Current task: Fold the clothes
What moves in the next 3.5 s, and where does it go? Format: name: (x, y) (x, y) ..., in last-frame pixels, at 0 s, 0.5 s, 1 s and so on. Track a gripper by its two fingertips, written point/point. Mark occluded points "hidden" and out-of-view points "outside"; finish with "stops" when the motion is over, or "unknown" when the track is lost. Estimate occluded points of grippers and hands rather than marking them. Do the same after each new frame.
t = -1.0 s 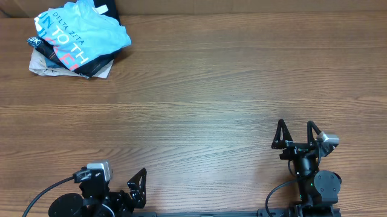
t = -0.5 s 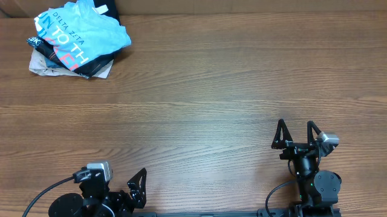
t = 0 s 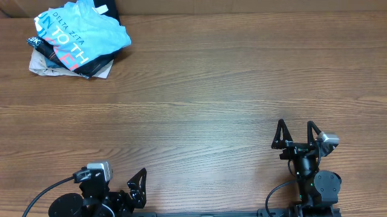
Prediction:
robot's left gripper: (113, 170)/(144, 168) (107, 136)/(143, 146) (117, 122)/(150, 133) (113, 122)/(145, 129) (117, 125)/(148, 131) stops

